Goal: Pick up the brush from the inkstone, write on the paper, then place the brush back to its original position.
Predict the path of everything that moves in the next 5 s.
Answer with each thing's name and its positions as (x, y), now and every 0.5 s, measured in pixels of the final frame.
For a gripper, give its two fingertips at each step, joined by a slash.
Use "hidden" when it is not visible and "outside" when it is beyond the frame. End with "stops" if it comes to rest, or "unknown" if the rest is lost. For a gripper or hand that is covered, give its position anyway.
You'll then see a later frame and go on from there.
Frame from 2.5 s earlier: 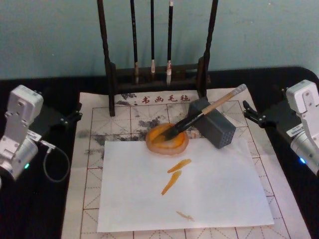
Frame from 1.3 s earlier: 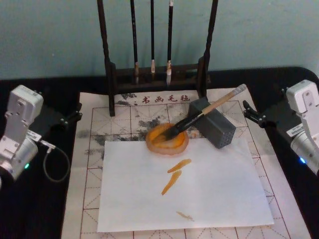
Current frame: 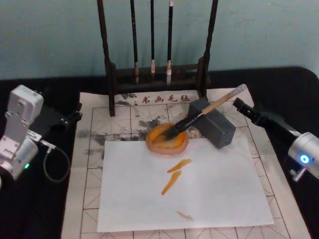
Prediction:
robot's right gripper: (237, 100)/(256, 104) (231, 90)/(245, 102) (227, 85)/(238, 99) (225, 84)/(236, 98) (225, 84)/(235, 99) (225, 84)/(235, 99) (225, 85)/(234, 97) (228, 89)/(232, 94) (230, 91)/(232, 94) (230, 91)/(232, 94) (233, 84)/(235, 88)

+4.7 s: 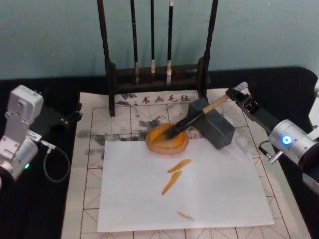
large calligraphy brush with wooden handle: (198, 114) (196, 115) (194, 115) (192, 118) (192, 129) (191, 137) (190, 140) (190, 142) (194, 140) (199, 136) (203, 131)
robot's right gripper: (231, 89)/(233, 92) (234, 81)/(236, 84) (233, 80)/(234, 83) (224, 90)/(225, 92) (220, 100)/(222, 102) (219, 103)/(221, 105) (216, 106)/(218, 107) (216, 108)/(218, 109) (220, 107)/(222, 109) (226, 104)/(228, 105) (231, 100)/(233, 101)

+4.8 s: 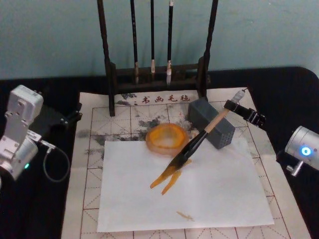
large calligraphy brush with wooden handle: (202, 133) (204, 127) (204, 122) (202, 113) (199, 110) (197, 111) (197, 113) stops
robot's right gripper: (229, 102)/(231, 103) (234, 95)/(236, 97) (235, 92)/(237, 94) (234, 85)/(236, 87) (230, 83)/(232, 86) (228, 86)/(231, 88) (228, 88)/(231, 91) (228, 89)/(231, 91) (227, 88)/(231, 92) (224, 84)/(233, 95) (223, 83)/(235, 96)

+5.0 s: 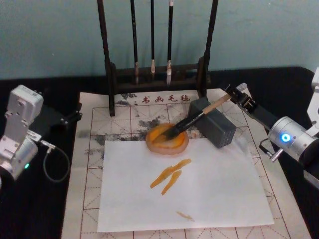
robot's right gripper: (223, 83)/(235, 96) (224, 82)/(236, 95) (230, 85)/(243, 95) (242, 96)/(260, 98) (246, 108)/(268, 104) stops

